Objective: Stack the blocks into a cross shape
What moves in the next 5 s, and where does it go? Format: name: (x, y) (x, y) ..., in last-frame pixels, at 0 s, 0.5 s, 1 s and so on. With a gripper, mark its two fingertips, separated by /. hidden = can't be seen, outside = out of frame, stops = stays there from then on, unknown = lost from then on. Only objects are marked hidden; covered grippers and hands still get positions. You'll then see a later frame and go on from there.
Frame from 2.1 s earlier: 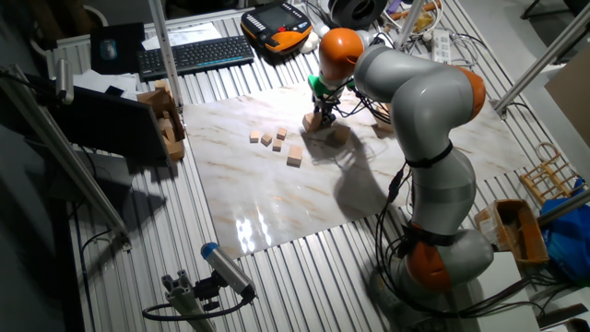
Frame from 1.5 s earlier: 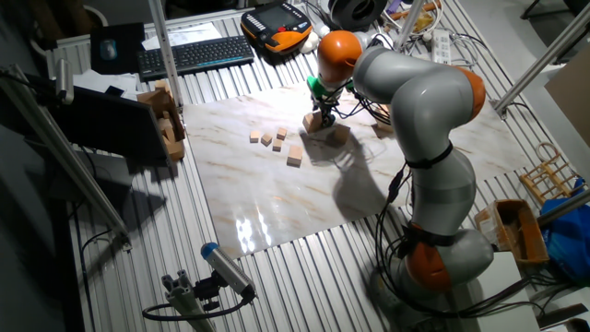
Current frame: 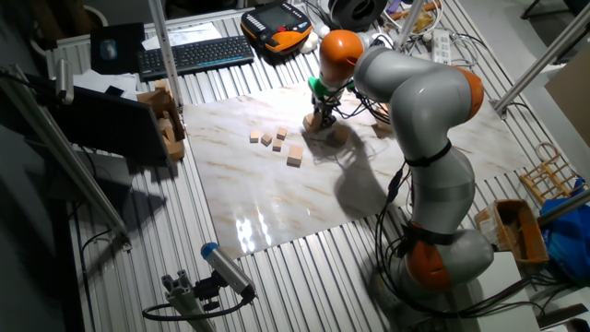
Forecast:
long wooden block: (318, 119) (317, 117) (321, 113) (332, 113) (339, 114) (342, 117) (344, 120) (343, 122) stops
gripper: (316, 115)/(321, 125) (315, 113)/(320, 123) (318, 109)/(325, 119) (329, 108)/(336, 118) (337, 110)/(343, 120) (340, 112)/(346, 123) (342, 116)/(348, 126) (341, 118)/(347, 128) stops

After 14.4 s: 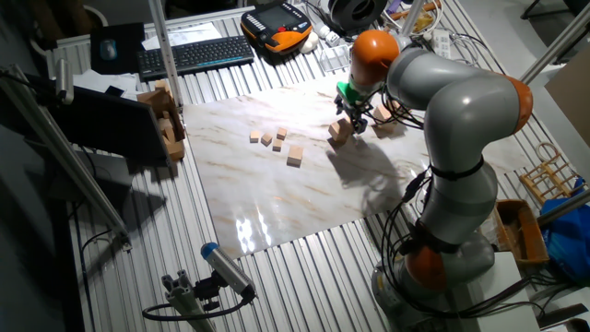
gripper: (338, 115)/(351, 133) (331, 114)/(342, 128) (320, 122)/(330, 133) (315, 133)/(320, 138) (313, 142)/(313, 142) (310, 145)/(310, 145) (308, 148)/(308, 148) (303, 151)/(303, 151) stops

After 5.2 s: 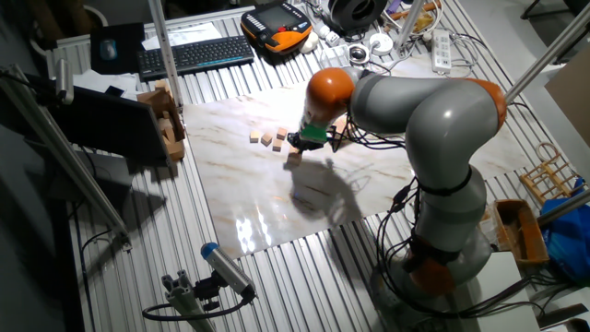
large wooden cube: (294, 156) (294, 156) (294, 156) (294, 156) (294, 156) (294, 156) (295, 155) (298, 153) (302, 148) (309, 141) (314, 138)
gripper: (300, 151)/(300, 151) (300, 151)/(301, 151) (294, 149)/(305, 151) (287, 149)/(308, 153) (284, 151)/(307, 156) (284, 152)/(306, 157) (288, 153)/(302, 156) (292, 150)/(304, 152) (298, 143)/(311, 145) (302, 140)/(315, 140) (306, 137)/(319, 137)

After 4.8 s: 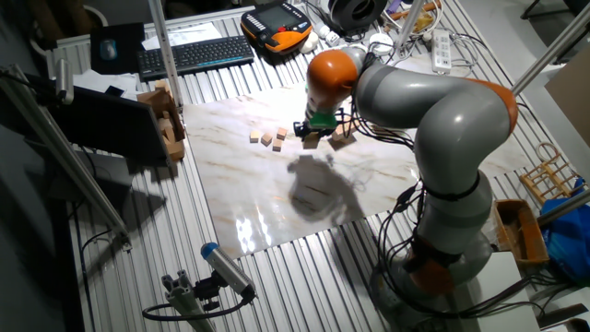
large wooden cube: (312, 140) (318, 135) (321, 133) (324, 133) (324, 133) (328, 131) (337, 126) (342, 123) (345, 122) stops
gripper: (304, 139)/(316, 139) (309, 135)/(322, 134) (315, 132)/(328, 132) (316, 133)/(328, 132) (316, 133)/(329, 132) (318, 132)/(330, 128) (329, 125)/(341, 121) (336, 123)/(347, 119) (339, 121)/(350, 117) stops

